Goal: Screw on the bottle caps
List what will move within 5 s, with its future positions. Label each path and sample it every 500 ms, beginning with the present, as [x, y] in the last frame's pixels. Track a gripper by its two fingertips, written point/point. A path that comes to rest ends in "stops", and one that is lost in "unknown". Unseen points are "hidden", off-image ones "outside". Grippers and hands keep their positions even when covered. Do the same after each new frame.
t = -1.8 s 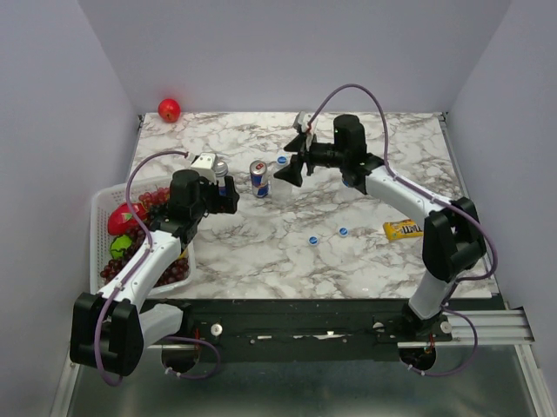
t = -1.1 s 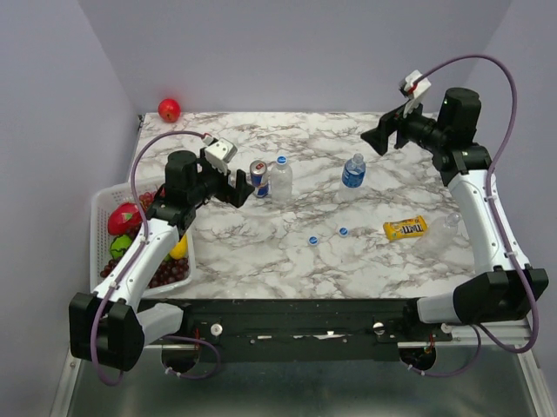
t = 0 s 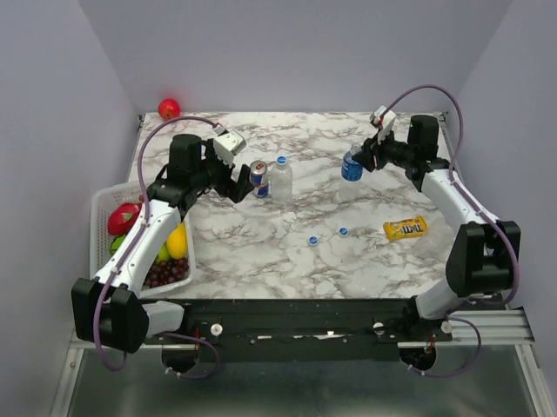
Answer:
blue-label plastic bottle: [351, 173] [349, 164] [317, 168] [319, 166] [324, 168] [353, 186] [378, 201] [387, 207] [387, 208] [383, 206] [371, 200]
robot's left gripper: [234, 167]/[255, 185] [259, 173]/[275, 197] [257, 174]/[273, 198] [251, 181]/[267, 204] [245, 182]/[263, 204] [246, 183]/[263, 204] stops
robot's right gripper: [353, 157]/[361, 148] [354, 158]/[354, 158] [344, 141]/[352, 122] [315, 158]/[318, 136] [307, 156]/[316, 141] [323, 173]/[331, 159] [360, 154]/[388, 149] [368, 188]/[395, 193] [377, 191]/[403, 197] [376, 203]/[401, 208] [365, 197]/[373, 198]

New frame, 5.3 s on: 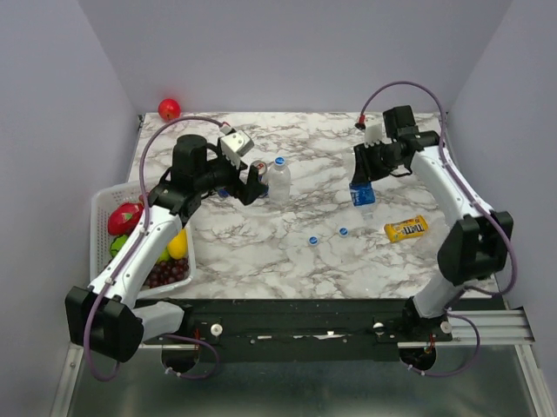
blue-label plastic bottle: [361, 186] [337, 162] [329, 158] [326, 160] [315, 166] [310, 167] [315, 161] [319, 158] [318, 156] [326, 155] [335, 155]
robot's left gripper: [248, 166]/[268, 186] [295, 140]/[310, 162] [317, 146]/[332, 169] [324, 155]/[333, 171] [300, 147]/[307, 170] [304, 180]/[303, 200] [309, 170]/[308, 190] [315, 172]/[314, 192] [315, 166]/[316, 191] [290, 173]/[304, 206] [317, 154]/[334, 177]
robot's right gripper: [354, 183]/[361, 180] [337, 167]/[341, 157] [332, 165]/[336, 154] [329, 169]/[335, 155] [358, 120]/[385, 103] [332, 138]/[335, 157] [332, 132]/[334, 153] [327, 130]/[328, 140] [326, 128]/[326, 132] [336, 118]/[337, 121] [344, 119]/[345, 118]

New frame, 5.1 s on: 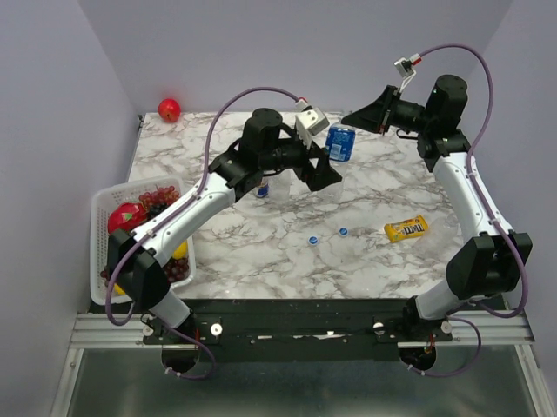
blue-label plastic bottle: [337, 155] [336, 154] [336, 154] [331, 156] [300, 175] [284, 179] [283, 178] [282, 178] [281, 181] [287, 229] [292, 235]
blue bottle cap: [343, 231] [343, 231] [343, 231] [343, 231] [343, 231] [343, 231] hidden hidden hidden [343, 199] [319, 215]
robot's left gripper: [326, 155]/[342, 177] [331, 163]/[345, 179] [340, 165]/[347, 178] [332, 168]/[338, 178] [287, 191]/[294, 209] [285, 182]/[293, 200] [283, 181]/[291, 199] [282, 181]/[290, 199] [281, 185]/[289, 203] [287, 228]/[291, 246] [295, 238]/[299, 255]
robot's right gripper: [344, 119]/[345, 118] [346, 115]/[347, 114] [346, 114]/[347, 113] [346, 123]/[349, 116] [337, 177]/[342, 151] [352, 233]/[348, 213] [344, 238]/[339, 223] [344, 237]/[340, 226] [343, 236]/[340, 229] [342, 206]/[340, 197] [318, 222]/[314, 212]

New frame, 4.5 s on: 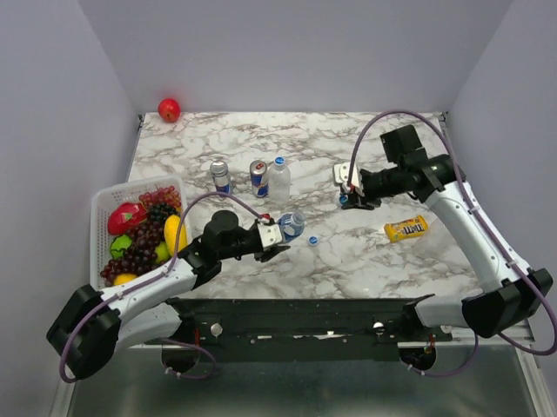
blue bottle cap: [343, 199] [319, 215] [311, 222] [311, 223] [306, 219] [301, 215] hidden hidden hidden [293, 195] [298, 203]
robot's left gripper: [287, 228]/[291, 246] [295, 238]/[299, 255] [295, 241]/[297, 258] [294, 240]/[297, 257] [293, 238]/[297, 255] [289, 235]/[295, 250] [287, 235]/[295, 249] [288, 238]/[297, 250] [288, 232]/[297, 244] [288, 228]/[297, 241] [281, 232]/[287, 247]
robot's right gripper: [342, 206]/[340, 196] [318, 222]/[314, 213] [311, 228]/[306, 219] [311, 230]/[305, 221] [310, 232]/[305, 223] [300, 220]/[300, 211] [294, 211]/[298, 205] [291, 204]/[297, 200] [290, 195]/[296, 191] [290, 199]/[305, 185] [317, 205]/[318, 180]

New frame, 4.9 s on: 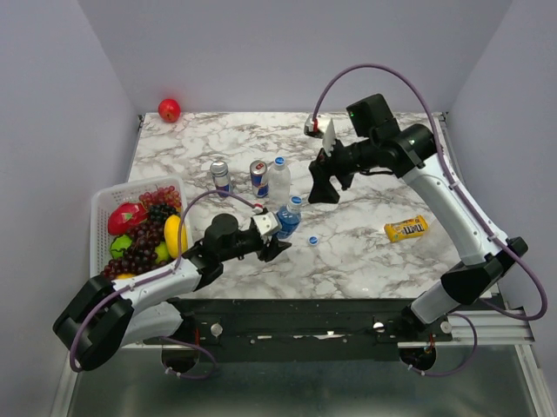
blue-label plastic bottle: [285, 224] [288, 230] [290, 233] [289, 232] [288, 231] [286, 229] [281, 221] [279, 220] [283, 218] [287, 214] [289, 209]
blue bottle cap: [296, 201] [305, 214] [309, 221] [308, 221] [308, 220] [306, 215] [302, 201] [295, 200] [301, 200] [304, 195] [305, 187]
robot's left gripper: [284, 228]/[292, 243] [286, 231]/[288, 248] [284, 235]/[285, 252] [283, 234]/[284, 251] [282, 233]/[284, 250] [278, 231]/[281, 247] [275, 225]/[281, 240] [270, 223]/[278, 237] [267, 228]/[275, 242] [278, 223]/[285, 238] [285, 218]/[291, 232]
robot's right gripper: [309, 200]/[318, 178] [310, 218]/[298, 192] [312, 223]/[299, 202] [312, 228]/[300, 211] [310, 226]/[302, 215] [307, 224]/[301, 215] [302, 210]/[300, 201] [294, 201]/[294, 196] [292, 203]/[297, 203] [304, 161]/[314, 146] [316, 212]/[309, 180]

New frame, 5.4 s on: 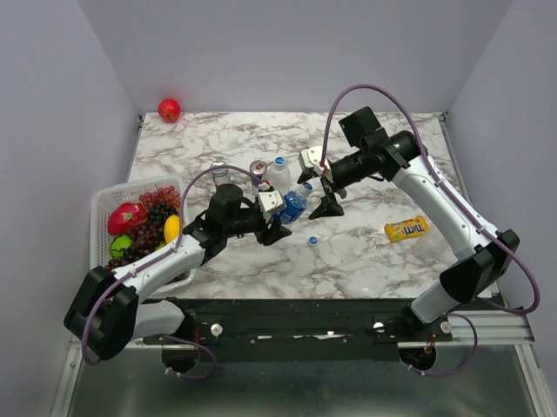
blue-label plastic bottle: [290, 209] [282, 197] [286, 205] [286, 202] [283, 200] [281, 207] [282, 210] [285, 208] [287, 203] [289, 203] [292, 206]
blue bottle cap: [307, 187] [293, 169] [305, 182] [303, 179] [304, 175] [309, 190] [312, 197] [313, 197] [313, 193] [316, 193] [319, 195]
robot's left gripper: [286, 217]/[292, 231] [283, 209]/[290, 221] [283, 213]/[288, 228] [285, 211]/[290, 226] [281, 209]/[287, 220] [274, 211]/[278, 227] [279, 212]/[281, 228] [277, 209]/[280, 225] [266, 203]/[273, 219] [271, 205]/[277, 221] [282, 206]/[284, 224]
robot's right gripper: [309, 216]/[299, 184] [313, 217]/[306, 187] [310, 201]/[303, 167] [305, 213]/[294, 180] [299, 205]/[295, 174] [320, 207]/[313, 173] [318, 209]/[310, 188] [313, 198]/[311, 193] [305, 190]/[306, 191] [324, 168]/[320, 144] [325, 198]/[317, 172]

